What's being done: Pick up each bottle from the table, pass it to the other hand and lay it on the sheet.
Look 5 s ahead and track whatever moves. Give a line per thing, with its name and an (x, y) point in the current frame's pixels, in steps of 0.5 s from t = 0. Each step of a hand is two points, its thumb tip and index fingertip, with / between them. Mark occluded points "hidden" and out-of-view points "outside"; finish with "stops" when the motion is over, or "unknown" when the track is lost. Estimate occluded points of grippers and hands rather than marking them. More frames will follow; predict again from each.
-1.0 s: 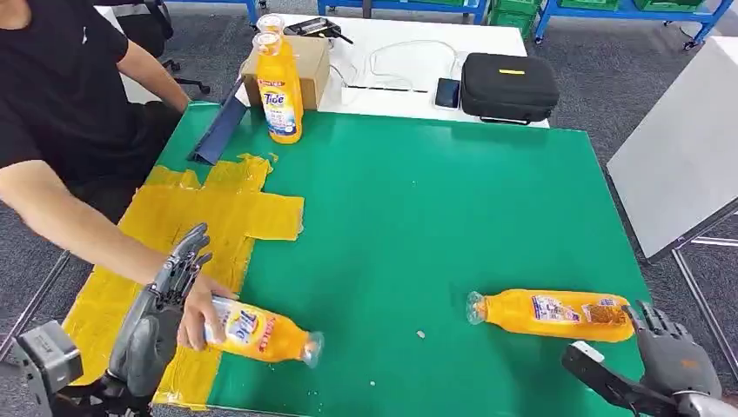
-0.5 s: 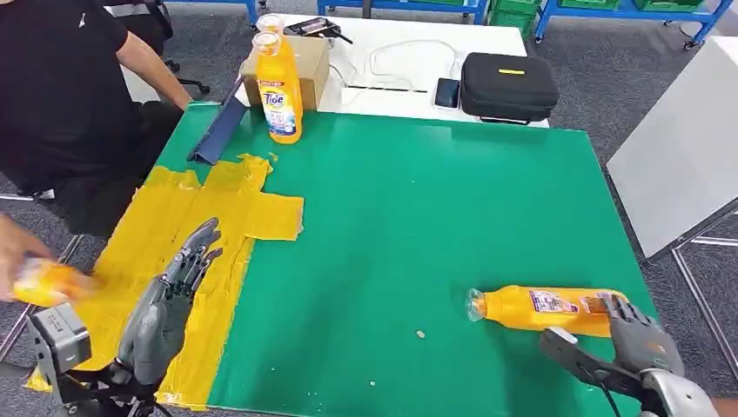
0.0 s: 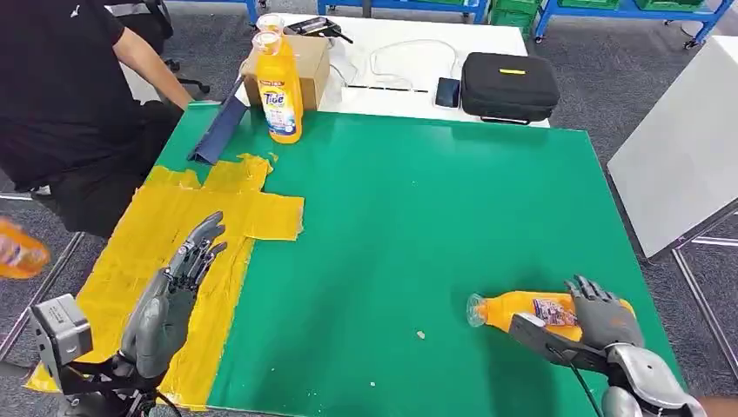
orange Tide detergent bottle: (555, 316) (562, 324) (545, 333) (473, 304) (429, 257) (338, 205) (315, 227) (312, 245) (307, 248) stops
orange Tide detergent bottle: (7, 249) (196, 136) (268, 110) stops
left robot hand: (160, 304)/(220, 213) (167, 296)/(233, 204) (175, 295)/(246, 208) (183, 320)/(248, 228) (224, 331)/(261, 212) (291, 332)/(272, 195) (301, 294)/(266, 204) (297, 270)/(262, 194) (298, 272)/(264, 193) (305, 278)/(272, 203) (306, 269)/(276, 214)
right robot hand: (551, 338)/(570, 283) (547, 344)/(565, 298) (533, 355)/(545, 317) (462, 342)/(484, 302) (403, 297)/(442, 269) (334, 267)/(362, 214) (324, 281)/(347, 222) (321, 293)/(340, 238) stops
human hand: outside (233, 126)/(255, 136) (254, 118)/(272, 124) (180, 132)/(188, 144) (134, 211)/(128, 233) outside outside outside outside outside outside

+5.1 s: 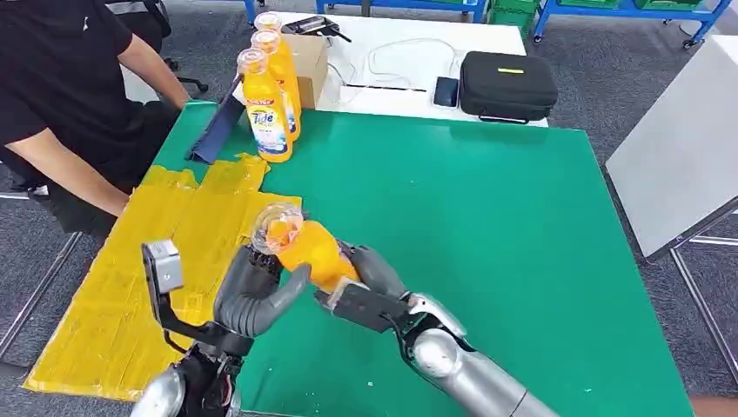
orange Tide detergent bottle: (309, 252) (299, 246) (300, 250) (303, 253) (305, 257) (308, 260) (305, 273) (252, 256) (207, 244) (214, 267) (220, 282)
left robot hand: (307, 267)/(277, 217) (300, 258)/(272, 204) (307, 271)/(278, 195) (302, 259)/(275, 212) (308, 262)/(278, 215) (314, 266)/(281, 218) (310, 276)/(274, 224) (263, 268)/(239, 218) (238, 282)/(236, 233) (247, 313)/(267, 281) (251, 326)/(279, 307)
right robot hand: (318, 294)/(338, 243) (304, 296)/(330, 247) (303, 299)/(331, 250) (301, 303)/(331, 253) (299, 306)/(331, 258) (298, 310)/(331, 262) (317, 334)/(334, 276) (382, 378)/(393, 306) (459, 404)/(465, 319) (495, 388)/(499, 300) (498, 365)/(504, 279)

